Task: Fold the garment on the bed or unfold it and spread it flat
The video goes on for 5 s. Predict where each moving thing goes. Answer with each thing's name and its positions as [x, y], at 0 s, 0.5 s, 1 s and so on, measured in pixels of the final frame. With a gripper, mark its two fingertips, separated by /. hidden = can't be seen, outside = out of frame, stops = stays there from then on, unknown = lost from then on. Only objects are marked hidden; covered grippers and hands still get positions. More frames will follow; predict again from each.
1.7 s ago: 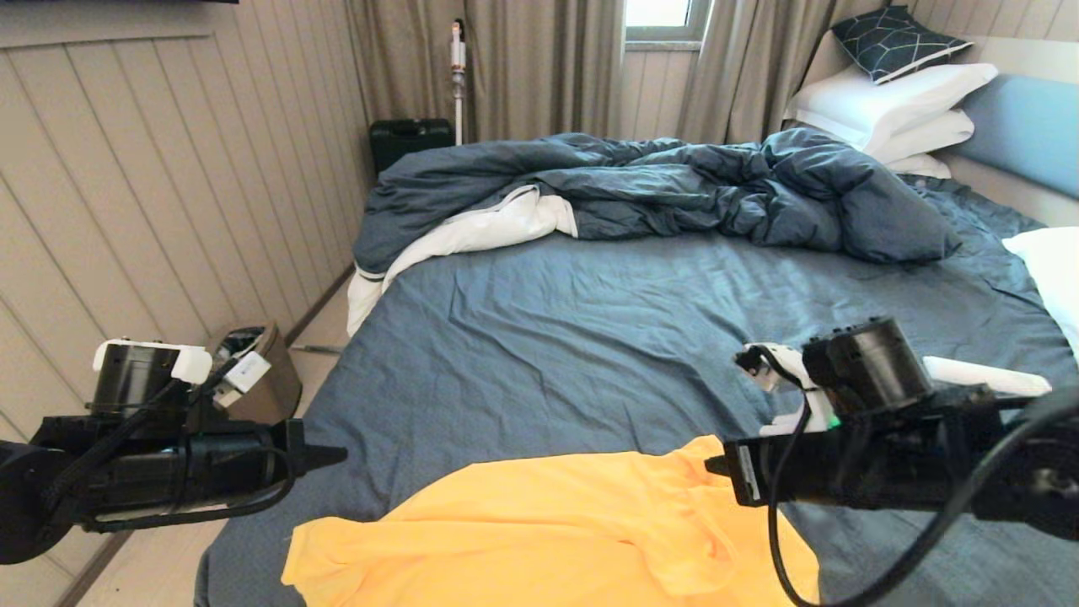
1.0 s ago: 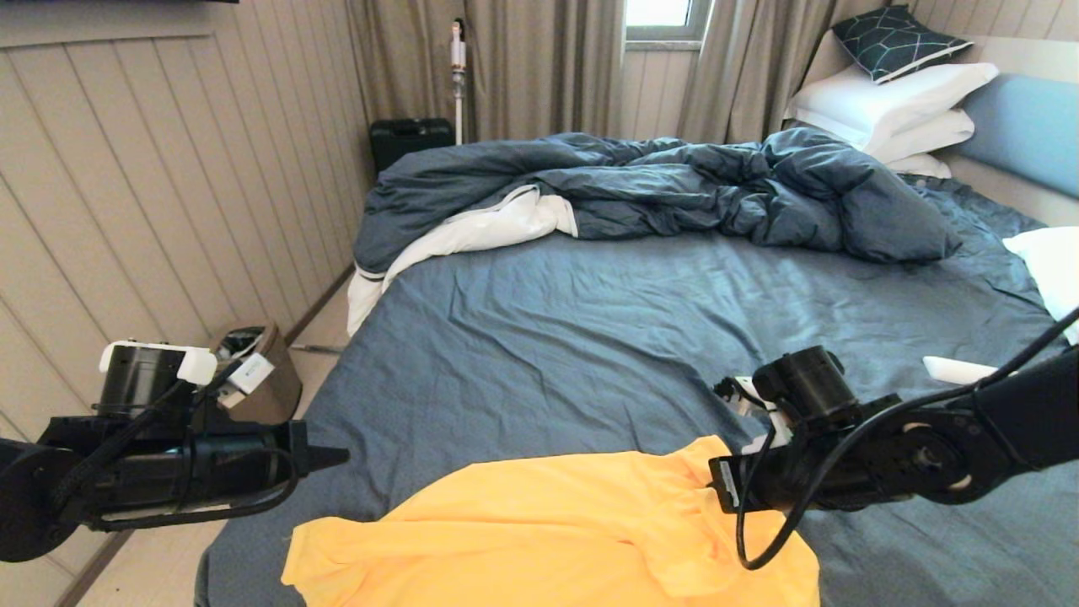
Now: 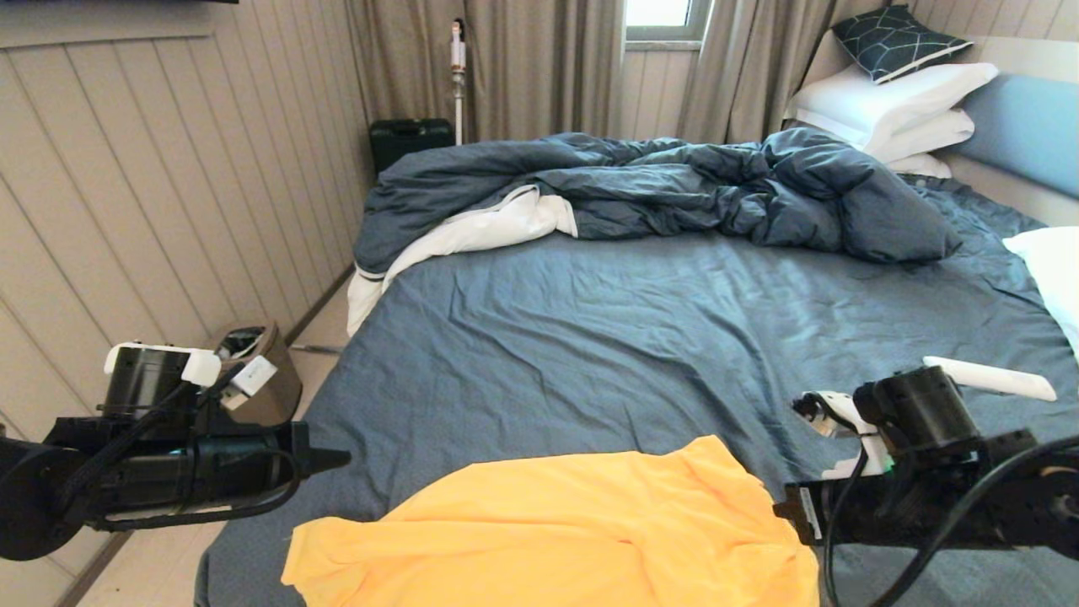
robot's left gripper: [345, 463]/[346, 463] [344, 464]/[345, 464] [335, 461]/[336, 460] [334, 459]/[335, 458] [335, 458]/[336, 457] [321, 449]/[323, 449] [286, 452]/[287, 451] [285, 460]/[287, 459] [274, 460]/[276, 459] stops
robot's right gripper: [778, 511]/[780, 510] [769, 515]/[771, 514] [760, 504]/[762, 504] [765, 556]/[768, 556] [795, 569]/[797, 569] [807, 492]/[810, 492] [789, 520]/[807, 521] [766, 525]/[816, 527] [743, 518]/[799, 517] [726, 517]/[784, 516] [717, 517]/[776, 516]

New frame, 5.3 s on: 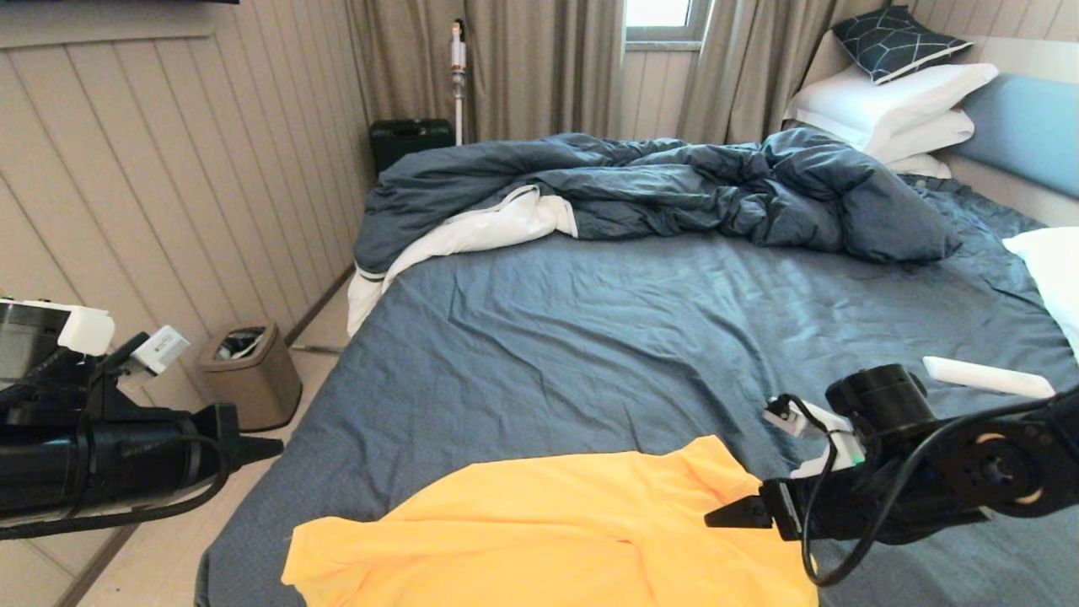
yellow T-shirt: [570, 536] [570, 536] [570, 535] [607, 526] [643, 518] [692, 509] [719, 506] stops
robot's left gripper: [276, 453]/[277, 452] [273, 454]/[275, 453] [269, 454]/[271, 454] [268, 453]/[270, 452] [270, 444]/[272, 444] [275, 441]/[277, 440] [324, 441]/[325, 441] [477, 494]/[479, 494] [525, 514]/[579, 535] [537, 541]/[608, 594] [535, 534]/[608, 596]
robot's right gripper: [708, 524]/[767, 521] [703, 532]/[761, 527] [730, 533]/[741, 532] [750, 493]/[752, 493] [805, 455]/[807, 455] [860, 448]/[862, 449] [885, 452]/[887, 452] [872, 454]/[874, 455] stops

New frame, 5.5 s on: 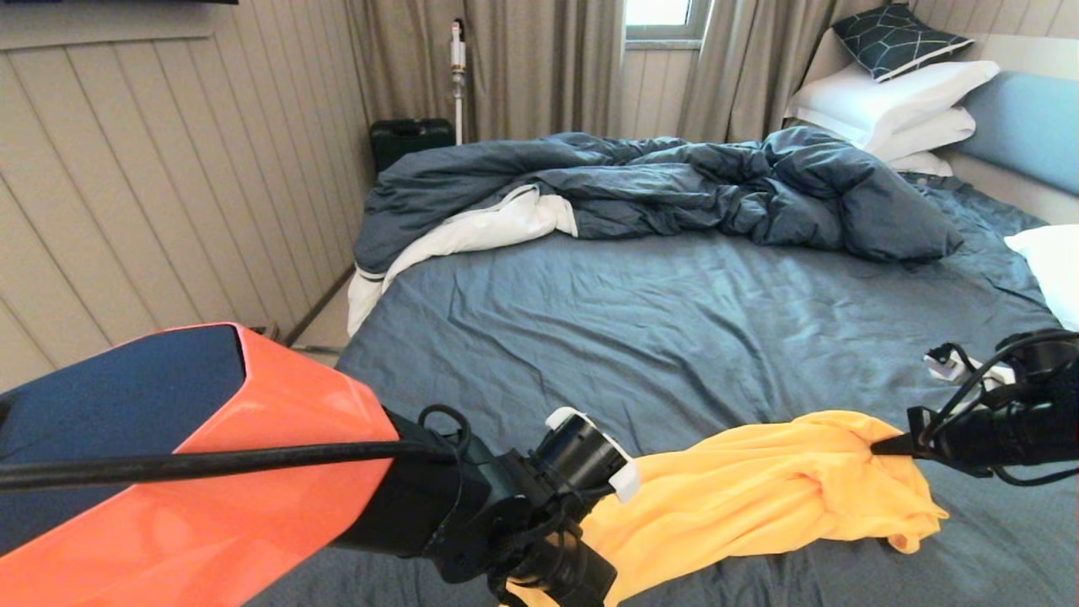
robot's left gripper: [551, 547]/[590, 581] [567, 556]/[569, 558] [531, 516]/[533, 517] [518, 503]/[519, 504] [509, 494]/[533, 517] [494, 478]/[550, 525] [534, 509]/[608, 573] [538, 512]/[612, 574] [521, 507]/[595, 566] [531, 545]/[563, 574] [526, 572]/[528, 574]

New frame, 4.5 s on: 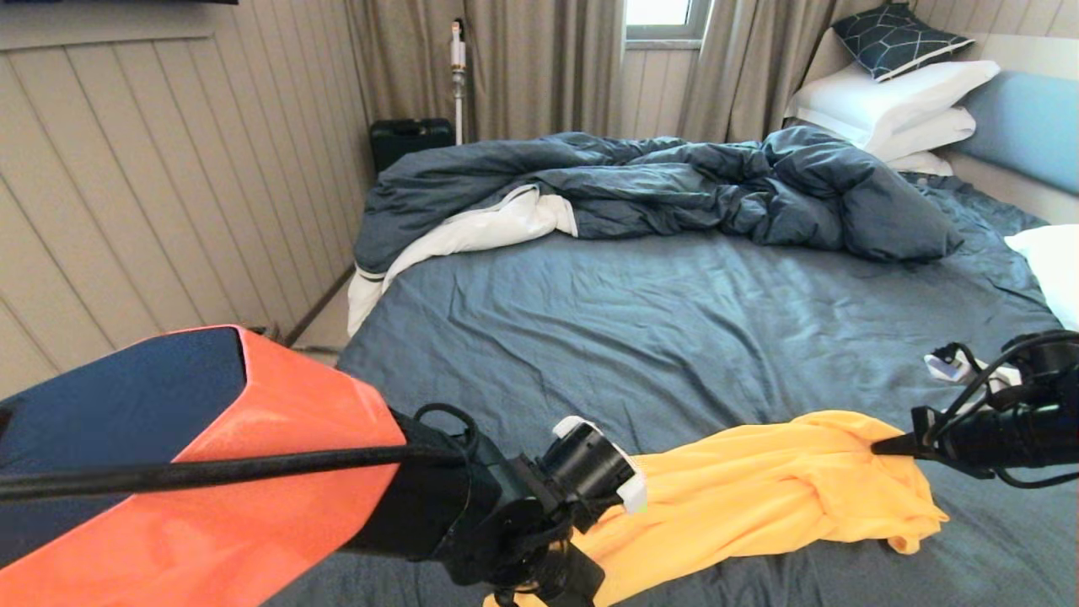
yellow T-shirt: [710, 508] [710, 509] [710, 509] [710, 509] [710, 509] [710, 507] [750, 494] [796, 480] [806, 474] [783, 473] [743, 491]
robot's left gripper: [531, 542]/[566, 572] [527, 571]/[529, 573] [532, 586]/[534, 588] [514, 562]/[556, 605] [494, 544]/[549, 592] [378, 530]/[380, 531] [277, 546]/[279, 546] [276, 540]/[278, 540] [113, 556]/[116, 556] outside outside
robot's right gripper: [871, 452]/[872, 452] [870, 452]/[872, 452] [870, 452]/[872, 452] [870, 451]/[872, 451] [870, 450]/[872, 451] [869, 444]/[871, 444] [904, 423]/[906, 424] [964, 399]/[966, 399] [953, 389]/[955, 390] [868, 360]/[870, 361] [766, 392]/[768, 392]

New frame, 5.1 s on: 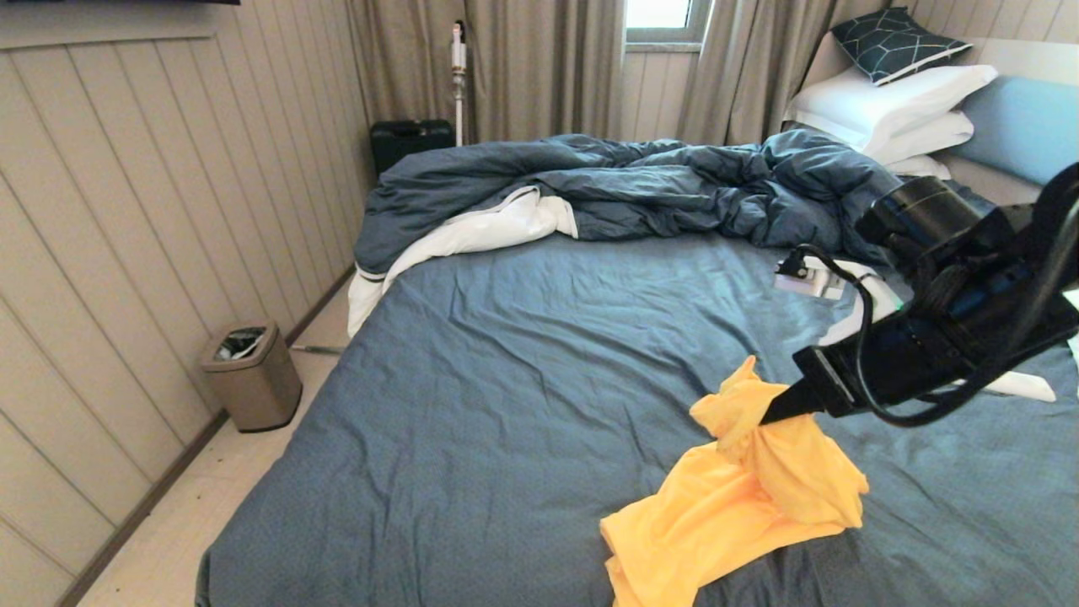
yellow T-shirt: [732, 497] [721, 527] [719, 529] [717, 531] stops
robot's right gripper: [761, 420]/[762, 419] [741, 506]/[742, 505] [718, 506]/[719, 505] [705, 496]/[707, 495] [687, 526]/[690, 524] [661, 543]/[699, 512] [667, 530]/[720, 493] [704, 533]/[728, 516] [719, 555]/[721, 554] outside [757, 595]/[759, 593]

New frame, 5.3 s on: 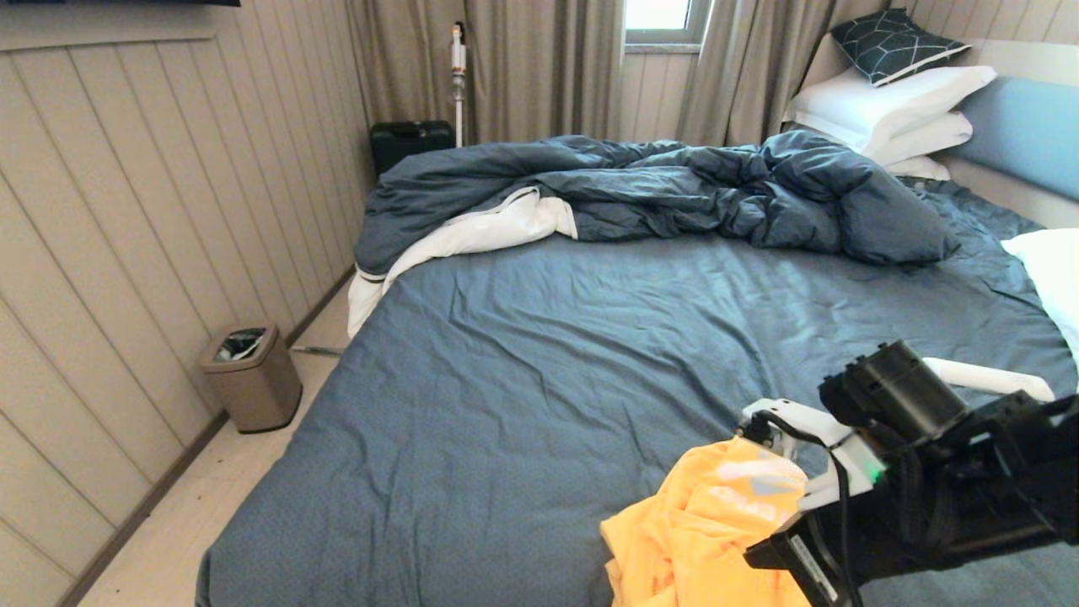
robot's right gripper: [749, 558]/[751, 556] [706, 548]/[708, 547] [690, 533]/[692, 532] [698, 539]/[708, 532] [638, 557]/[683, 519] [616, 564]/[676, 512] [608, 585]/[673, 525] [619, 587]/[685, 526] [611, 578]/[677, 520] [634, 561]/[666, 533] [640, 537]/[646, 533]

